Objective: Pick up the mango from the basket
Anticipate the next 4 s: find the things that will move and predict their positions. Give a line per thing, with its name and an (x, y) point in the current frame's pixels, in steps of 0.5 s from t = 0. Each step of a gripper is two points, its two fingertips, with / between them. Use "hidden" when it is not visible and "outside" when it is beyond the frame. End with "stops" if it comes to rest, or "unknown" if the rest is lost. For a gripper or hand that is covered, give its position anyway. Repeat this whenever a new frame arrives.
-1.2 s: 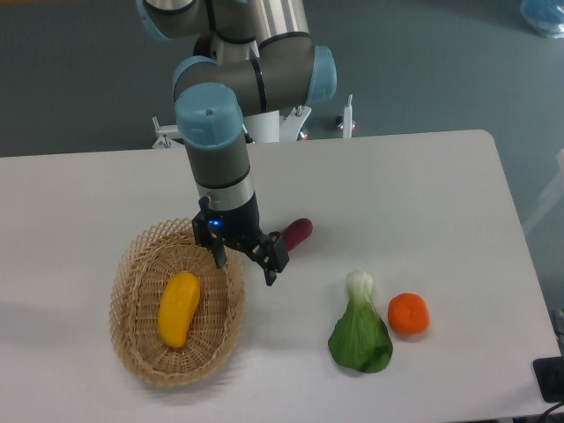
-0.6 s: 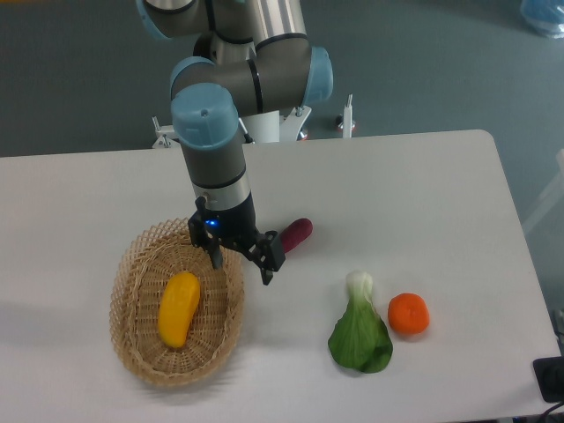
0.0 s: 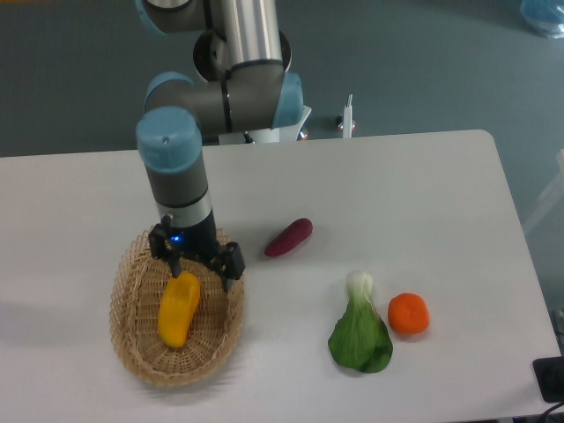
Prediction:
yellow mango: (178, 308) (178, 308) (178, 308) (176, 310) (211, 312) (320, 272) (396, 234) (414, 224) (415, 224)
gripper: (226, 287)/(179, 274) (203, 294)/(156, 283) (201, 299)/(156, 287) (191, 300)/(168, 294) (220, 298)/(194, 293) (323, 264)/(297, 258) (425, 216)/(399, 209) (431, 213)/(404, 206) (431, 213)/(405, 206)

